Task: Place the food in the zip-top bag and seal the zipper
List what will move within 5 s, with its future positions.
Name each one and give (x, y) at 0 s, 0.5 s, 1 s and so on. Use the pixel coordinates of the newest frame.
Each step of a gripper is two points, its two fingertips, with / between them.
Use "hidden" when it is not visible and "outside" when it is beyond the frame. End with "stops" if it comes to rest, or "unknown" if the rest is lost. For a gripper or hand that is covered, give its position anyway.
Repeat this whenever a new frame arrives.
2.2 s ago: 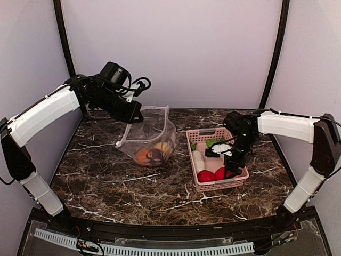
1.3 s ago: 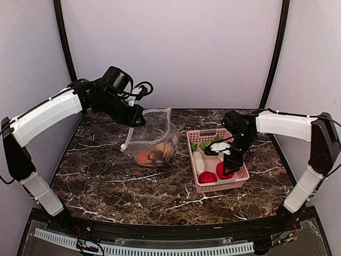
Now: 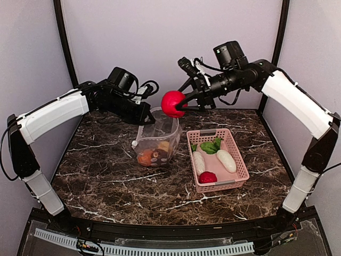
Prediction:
clear zip-top bag: (158, 139) (157, 139) (146, 127) (131, 132) (129, 149) (135, 148) (142, 147) (144, 146) stops
smooth red apple: (174, 104) (162, 135) (153, 139) (137, 147) (131, 167) (139, 164) (147, 161) (148, 160) stops
wrinkled red fruit: (208, 179) (208, 179) (208, 179) (208, 179) (208, 179) (208, 179) (208, 179) (210, 180) (212, 170) (208, 147) (199, 124)
orange fruit: (145, 157) (145, 157) (142, 150) (126, 157) (114, 172) (120, 170) (127, 168) stops
robot's left gripper: (154, 122)/(154, 122) (154, 121)/(154, 121) (151, 111)/(151, 111) (122, 113)/(122, 113) (130, 127)/(131, 128) (131, 122)/(131, 122) (140, 128)/(141, 128) (141, 126)/(142, 126) (142, 129)/(142, 129) (143, 127)/(143, 128) (144, 126)/(144, 126)
robot's right gripper: (176, 108)/(175, 98) (164, 124)/(167, 107) (181, 101)/(187, 82) (205, 105)/(215, 93) (223, 145)/(227, 135) (214, 169)/(214, 156) (211, 180)/(210, 168) (209, 184)/(210, 175) (211, 176)/(212, 166) (207, 150)/(208, 140) (201, 131)/(201, 120)

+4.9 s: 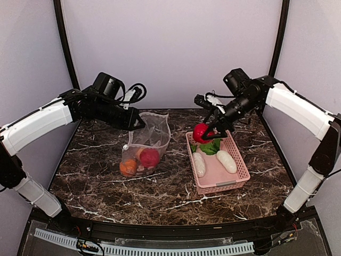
smooth red apple: (149, 157) (149, 156) (149, 155) (149, 155) (147, 156) (145, 158) (146, 160) (149, 161) (150, 156) (154, 150) (153, 150)
wrinkled red fruit: (203, 133) (182, 110) (161, 112) (153, 119) (148, 130) (146, 149) (147, 153) (147, 153) (145, 145) (142, 151) (138, 158)
orange fruit: (128, 167) (128, 167) (128, 167) (128, 167) (128, 165) (127, 161) (128, 162) (129, 166) (131, 170) (134, 168) (133, 173)
robot's left gripper: (144, 126)/(144, 126) (145, 123)/(145, 123) (144, 123)/(145, 123) (144, 122)/(145, 122) (143, 120)/(144, 120) (142, 119)/(143, 119) (143, 120)/(143, 120) (142, 122)/(142, 122) (141, 118)/(142, 118) (142, 125)/(142, 125) (138, 119)/(139, 119)
robot's right gripper: (203, 138)/(203, 127) (183, 112)/(180, 101) (161, 117)/(158, 107) (154, 123)/(151, 113) (148, 130)/(149, 120) (147, 140)/(146, 123) (165, 151)/(158, 133) (154, 158)/(154, 158) (146, 137)/(146, 137) (144, 139)/(143, 138) (149, 139)/(147, 129)

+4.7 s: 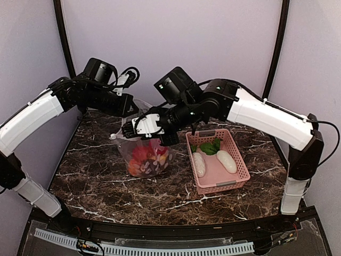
clear zip-top bag: (144, 141) (141, 149) (144, 144) (144, 141) (144, 141) (143, 142) (143, 142) (145, 141) (146, 141) (149, 138) (141, 131)
smooth red apple: (156, 148) (151, 150) (156, 150) (158, 145) (157, 146) (157, 146) (157, 146) (158, 146) (158, 145) (157, 140) (148, 130)
wrinkled red fruit: (141, 153) (137, 160) (139, 158) (140, 150) (140, 151) (140, 151) (140, 151) (141, 151) (142, 151) (142, 149) (134, 140)
white radish with large leaves: (221, 157) (221, 157) (221, 157) (221, 157) (221, 157) (220, 157) (220, 150) (217, 119) (190, 89) (165, 73) (145, 71)
orange fruit: (135, 166) (132, 177) (132, 172) (134, 163) (134, 164) (134, 164) (134, 164) (134, 164) (134, 164) (137, 162) (132, 157)
robot's left gripper: (138, 111)/(139, 111) (139, 120)/(139, 120) (140, 117)/(140, 117) (140, 115)/(141, 115) (140, 118)/(141, 118) (140, 118)/(141, 118) (141, 118)/(141, 118) (143, 118)/(143, 118) (145, 117)/(146, 117) (144, 111)/(145, 111) (131, 105)/(132, 104)
robot's right gripper: (143, 139)/(143, 138) (153, 137)/(150, 124) (213, 114)/(213, 105) (219, 144)/(222, 138) (219, 155)/(225, 148) (218, 161)/(224, 154) (219, 151)/(225, 144) (218, 122)/(222, 116) (194, 95)/(193, 86) (166, 76)/(169, 73) (145, 72)/(150, 69)

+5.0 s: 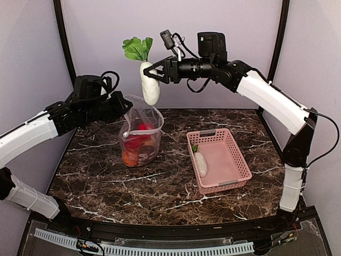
clear zip-top bag: (141, 131) (140, 131) (138, 133) (139, 136) (140, 139) (141, 141) (141, 144) (139, 145) stops
smooth red apple: (146, 131) (142, 133) (137, 135) hidden hidden hidden hidden hidden (154, 150) stops
wrinkled red fruit: (133, 141) (132, 142) (132, 141) (133, 148) (134, 152) stops
white radish with large leaves: (145, 70) (142, 105) (142, 139) (144, 147) (146, 153) (145, 155) (143, 158) (140, 159) stops
orange fruit: (130, 157) (129, 157) (126, 158) (127, 160) (127, 161) (128, 164) (129, 167) (129, 164) (129, 162) stops
robot's left gripper: (131, 105)/(132, 104) (130, 107)/(131, 107) (126, 106)/(127, 105) (132, 108)/(133, 108) (139, 115)/(142, 114) (131, 119)/(139, 118) (129, 123)/(131, 123) (128, 114)/(129, 114) (128, 124)/(129, 124) (129, 120)/(129, 120) (129, 120)/(129, 119)
robot's right gripper: (145, 72)/(150, 69) (134, 91)/(141, 87) (135, 102)/(145, 92) (155, 141)/(150, 123) (150, 155)/(148, 148) (144, 144)/(144, 143) (144, 144)/(143, 144) (144, 140)/(141, 127) (205, 136)/(207, 129) (208, 147)/(214, 146) (200, 148)/(206, 148)

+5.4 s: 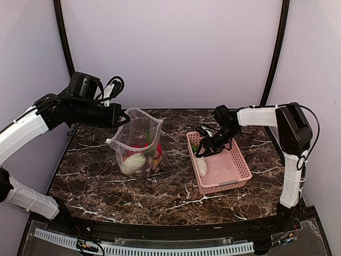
clear zip-top bag: (138, 143) (138, 143) (140, 142) (142, 141) (143, 141) (145, 140) (145, 138) (142, 138) (139, 141) (141, 142) (153, 156)
smooth red apple: (153, 150) (153, 150) (153, 150) (153, 149) (153, 148) (150, 143) (148, 140) hidden (153, 146) hidden (170, 168)
white radish with large leaves: (137, 159) (137, 159) (139, 158) (140, 157) (140, 157) (143, 156) (144, 154) (142, 157) (140, 158) (140, 159) (150, 170)
wrinkled white radish with small leaves: (200, 162) (201, 161) (203, 130) (197, 96) (165, 80) (146, 97) (146, 104) (141, 143) (140, 145) (140, 147) (151, 156)
orange fruit: (129, 161) (129, 161) (129, 163) (128, 165) (129, 165) (130, 165) (131, 163) (128, 161) (126, 160) (126, 162) (141, 187)
robot's left gripper: (129, 120)/(129, 120) (129, 120)/(129, 120) (133, 121)/(134, 121) (137, 117)/(138, 117) (135, 117)/(135, 117) (137, 113)/(138, 113) (136, 113)/(137, 113) (129, 112)/(129, 112) (133, 117)/(133, 117) (131, 118)/(138, 119) (110, 130)/(116, 136)
robot's right gripper: (197, 156)/(204, 156) (195, 157)/(202, 156) (204, 137)/(209, 136) (196, 84)/(199, 82) (154, 80)/(157, 77) (143, 95)/(147, 91) (140, 99)/(146, 94) (154, 99)/(158, 89) (151, 155)/(146, 136) (150, 148)/(150, 147) (155, 143)/(155, 142)

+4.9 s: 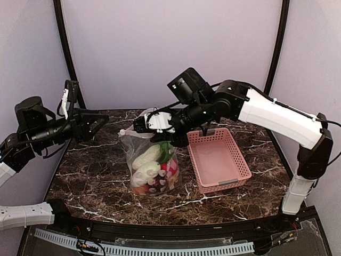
robot's left gripper: (103, 114)/(110, 118) (123, 141)/(127, 147) (131, 139)/(134, 146) (135, 138)/(136, 140) (129, 135)/(129, 136) (129, 134)/(129, 135) (131, 136)/(131, 137) (131, 136)/(131, 137) (131, 133)/(133, 137) (135, 135)/(135, 135) (128, 134)/(129, 135)
robot's right gripper: (153, 141)/(152, 140) (160, 144)/(160, 143) (160, 145)/(160, 144) (160, 145)/(160, 144) (163, 141)/(163, 141) (156, 131)/(155, 117) (133, 142)/(132, 130) (130, 133)/(130, 129) (130, 132)/(130, 129) (131, 131)/(131, 129) (139, 132)/(138, 129)

